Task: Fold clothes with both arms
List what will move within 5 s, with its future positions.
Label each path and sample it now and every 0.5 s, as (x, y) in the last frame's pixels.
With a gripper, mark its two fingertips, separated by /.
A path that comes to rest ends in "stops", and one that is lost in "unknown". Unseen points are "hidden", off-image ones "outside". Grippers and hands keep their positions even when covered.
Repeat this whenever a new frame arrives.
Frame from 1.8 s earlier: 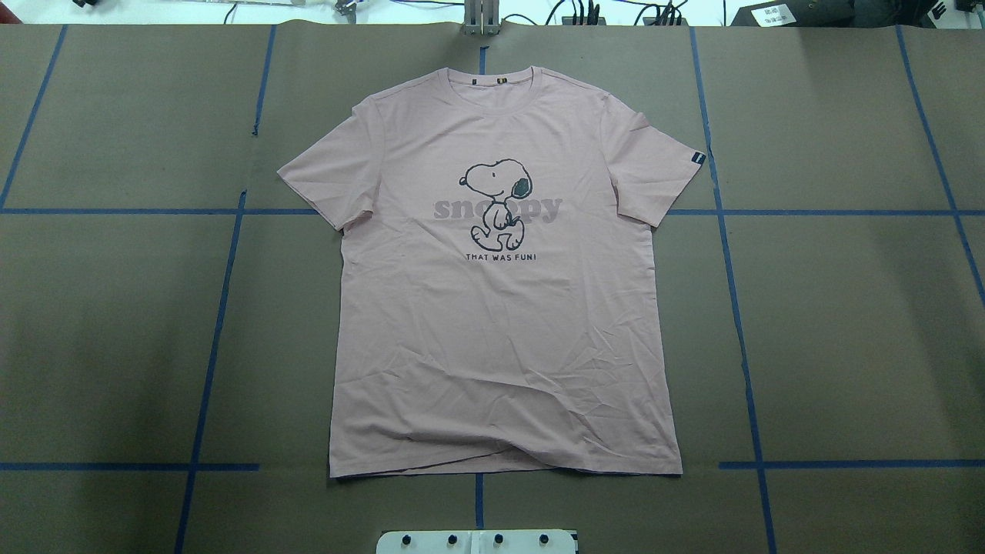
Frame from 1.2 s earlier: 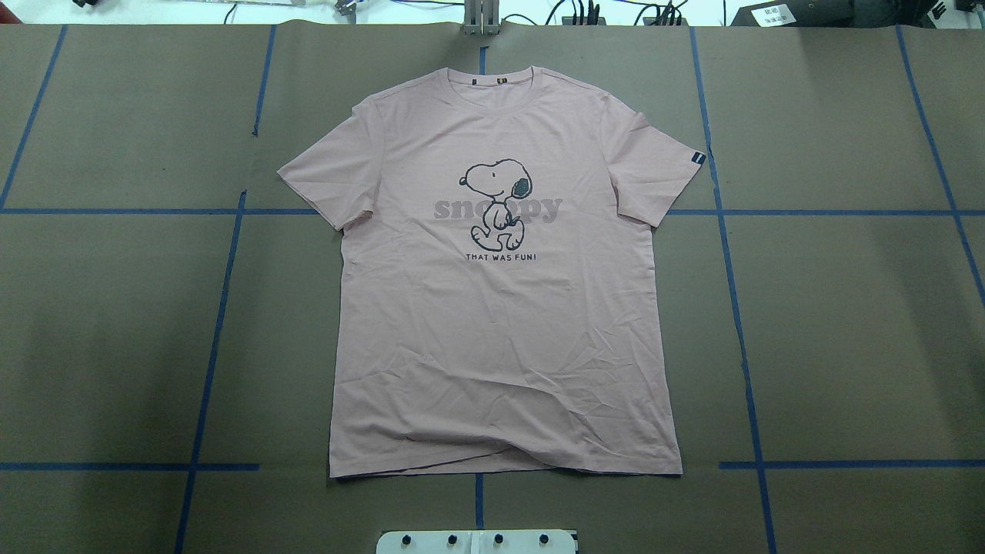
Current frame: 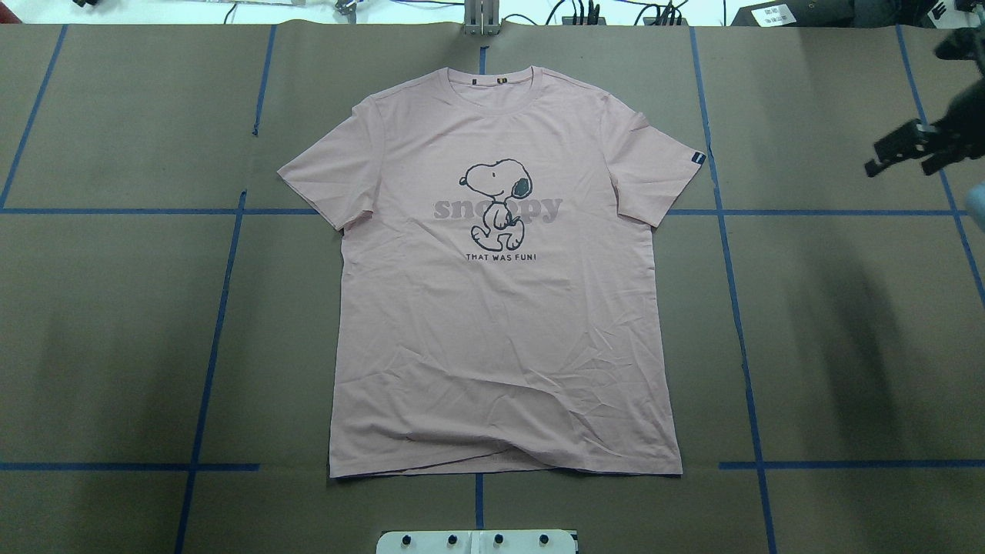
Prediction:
robot's left gripper: outside outside outside outside outside outside outside outside outside (117, 147)/(168, 148) (214, 149)/(262, 149)
robot's right gripper: (870, 174)/(922, 171) (720, 140)/(772, 143) (682, 135)/(729, 145) (683, 141)/(720, 150) (683, 151)/(713, 158) (690, 151)/(693, 152) (630, 145)/(631, 145) (570, 146)/(573, 147) (560, 127)/(601, 136) (586, 152)/(639, 162) (611, 166)/(665, 176)

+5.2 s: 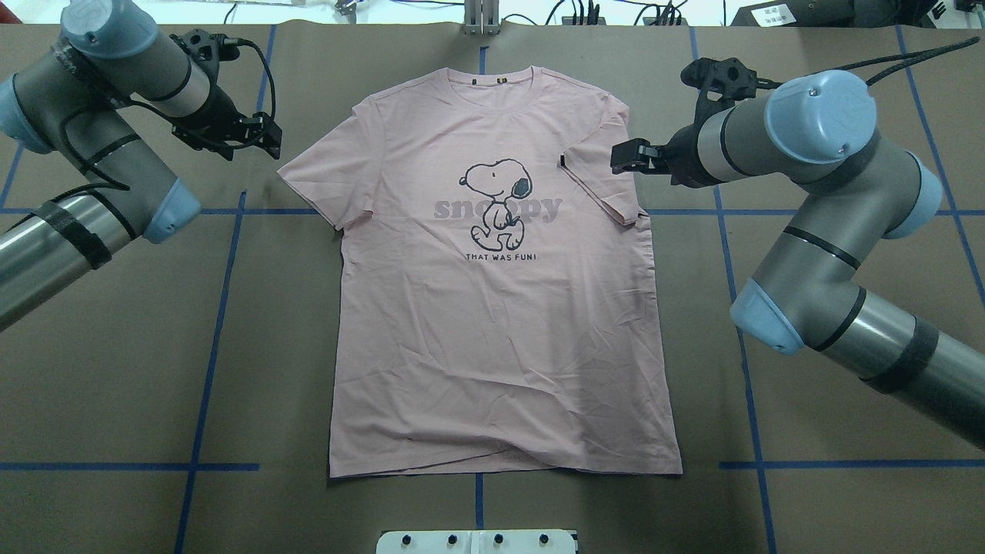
robot's left gripper: (234, 158)/(279, 157) (263, 173)/(300, 172) (281, 175)/(292, 175) (310, 140)/(311, 140) (374, 136)/(375, 135) (397, 122)/(398, 122) (404, 141)/(421, 139) (378, 159)/(427, 150) (344, 193)/(392, 178) (336, 197)/(384, 181) (331, 200)/(380, 184)
robot's right gripper: (615, 168)/(669, 178) (619, 170)/(672, 180) (618, 170)/(672, 181) (618, 171)/(672, 181) (620, 173)/(673, 182) (621, 175)/(674, 185) (620, 175)/(673, 185) (601, 181)/(653, 202) (574, 334)/(628, 365) (614, 451)/(651, 476) (640, 451)/(675, 476)

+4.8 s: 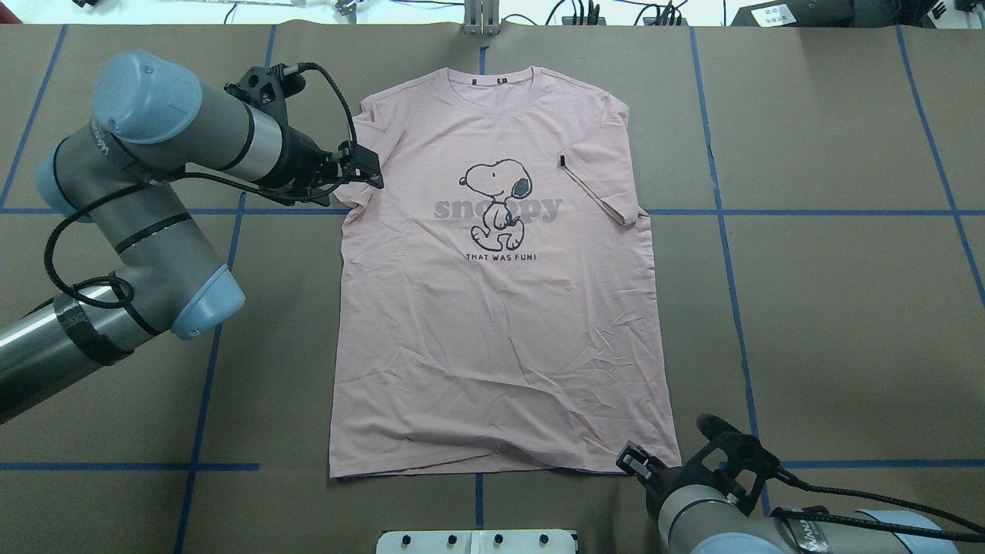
robot's left gripper: (332, 199)/(381, 183) (331, 201)/(380, 185) (331, 202)/(380, 186) (331, 203)/(380, 187) (331, 201)/(380, 185) (332, 196)/(382, 178) (342, 276)/(395, 253) (328, 416)/(377, 390) (325, 474)/(370, 448) (329, 486)/(361, 467) (345, 475)/(346, 475)
robot's right gripper: (634, 453)/(669, 478) (645, 447)/(681, 473) (650, 441)/(689, 469) (654, 444)/(688, 467) (664, 450)/(683, 463) (667, 458)/(668, 459) (662, 454)/(663, 454) (661, 453)/(662, 454) (661, 450)/(662, 450) (665, 444)/(666, 445) (668, 437)/(669, 438)

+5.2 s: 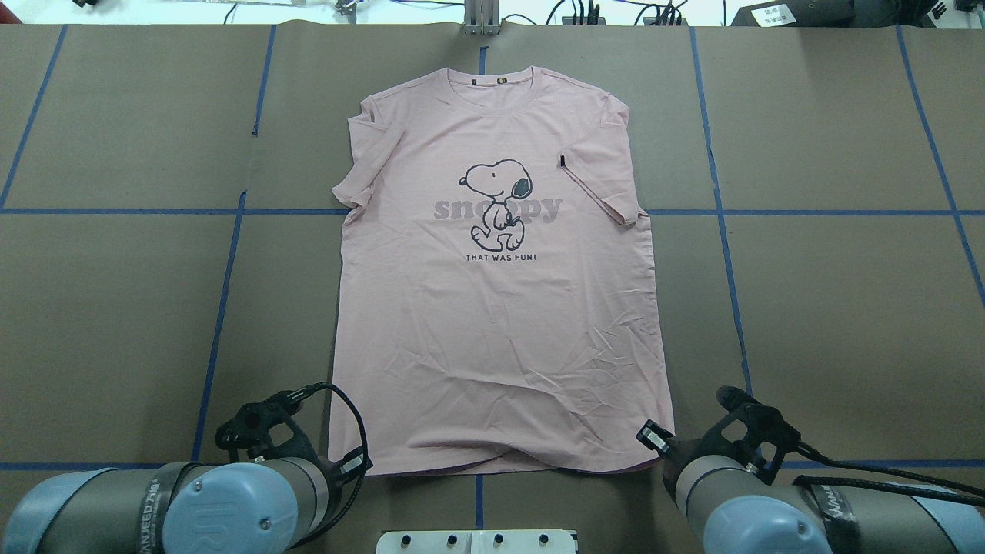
pink Snoopy T-shirt: (499, 280) (499, 308) (496, 295) (492, 259) (488, 227) (488, 221) (487, 214) (487, 209) stops
robot's left gripper: (339, 480)/(340, 479) (330, 512)/(331, 511) (331, 344)/(332, 344) (323, 225)/(324, 225) (330, 180)/(331, 179) (336, 161)/(337, 160) (333, 150)/(334, 149) (329, 140)/(329, 140) (330, 135)/(330, 135) (341, 133)/(342, 133) (344, 135)/(346, 134)
robot's right gripper: (669, 443)/(670, 444) (695, 480)/(696, 480) (645, 352)/(646, 352) (637, 227)/(638, 227) (638, 165)/(639, 166) (622, 142)/(623, 142) (620, 131)/(621, 132) (630, 128)/(630, 128) (637, 129)/(638, 129) (634, 139)/(635, 139) (634, 139)/(636, 140)

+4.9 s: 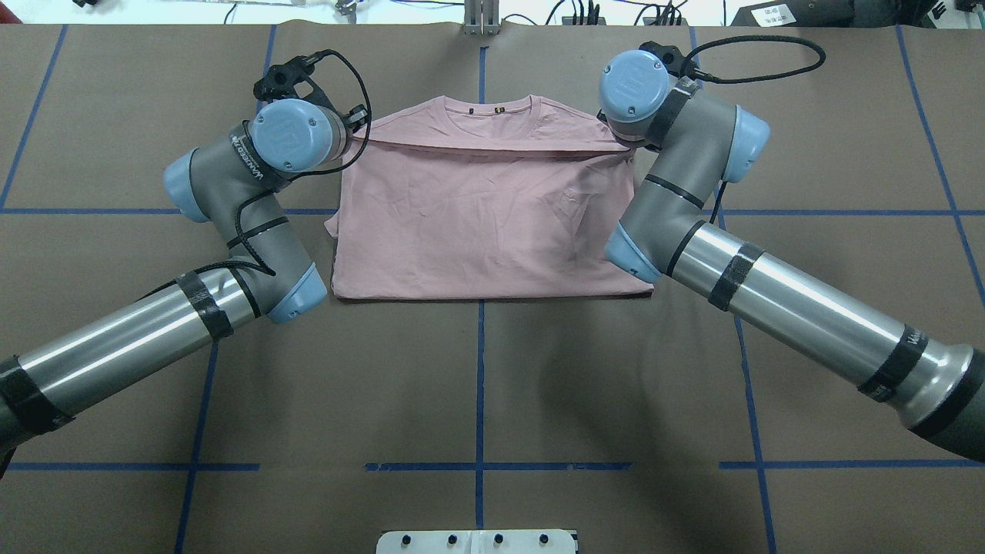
pink Snoopy T-shirt: (488, 206) (488, 206) (488, 206) (488, 206) (488, 206) (488, 206) (488, 206) (492, 211) (526, 269) (560, 347) (571, 386)
robot's left gripper: (344, 135)/(345, 134) (349, 124)/(363, 114) (345, 119)/(360, 108) (338, 112)/(352, 100) (334, 109)/(348, 97) (334, 108)/(349, 97) (331, 107)/(345, 96) (328, 106)/(342, 94) (335, 101)/(349, 89) (360, 132)/(377, 116) (383, 185)/(398, 172)
robot's right gripper: (635, 140)/(637, 140) (608, 121)/(643, 140) (606, 150)/(653, 178) (618, 213)/(655, 240) (631, 259)/(664, 283) (631, 274)/(662, 296) (644, 285)/(649, 288) (648, 288)/(648, 288) (673, 370)/(673, 370) (655, 552)/(656, 552) (634, 544)/outside

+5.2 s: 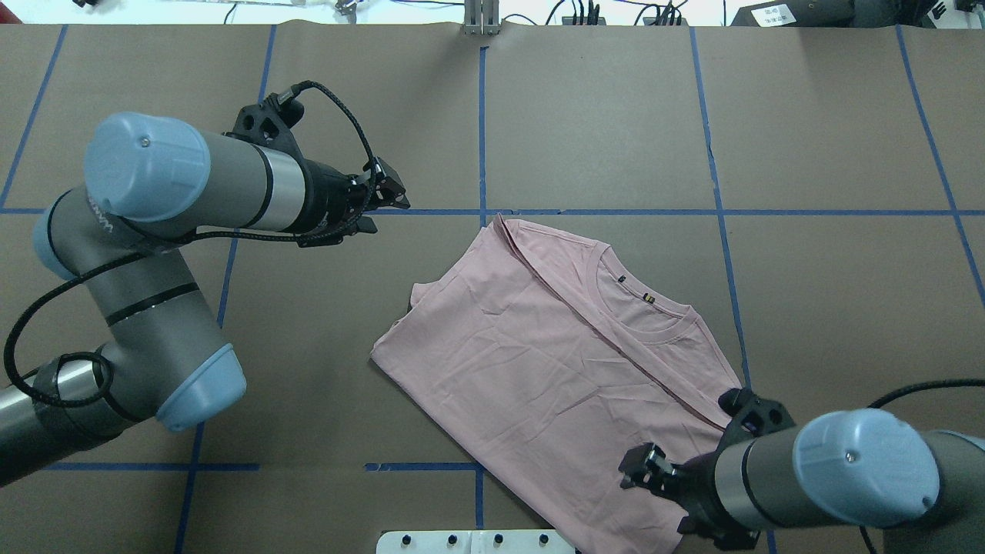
pink Snoopy T-shirt: (571, 386) (571, 386) (571, 386) (571, 386) (571, 386) (558, 374) (518, 337) (478, 300) (464, 284) (454, 270) (448, 262)
robot's left gripper: (377, 223)/(406, 201) (369, 319)/(418, 286) (366, 368)/(404, 344) (364, 366)/(397, 346) (367, 361)/(391, 346) (374, 351)/(375, 351) (349, 284)/(350, 283) (357, 154)/(357, 154) (338, 102)/(343, 100) (315, 115)/(337, 105) (315, 118)/(338, 108)
robot's right gripper: (628, 486)/(676, 525) (657, 314)/(704, 364) (658, 270)/(702, 321) (653, 265)/(696, 316) (654, 265)/(697, 315) (654, 265)/(697, 316) (652, 266)/(695, 317) (641, 266)/(685, 316) (564, 294)/(608, 339) (496, 359)/(536, 399) (500, 361)/(534, 394)

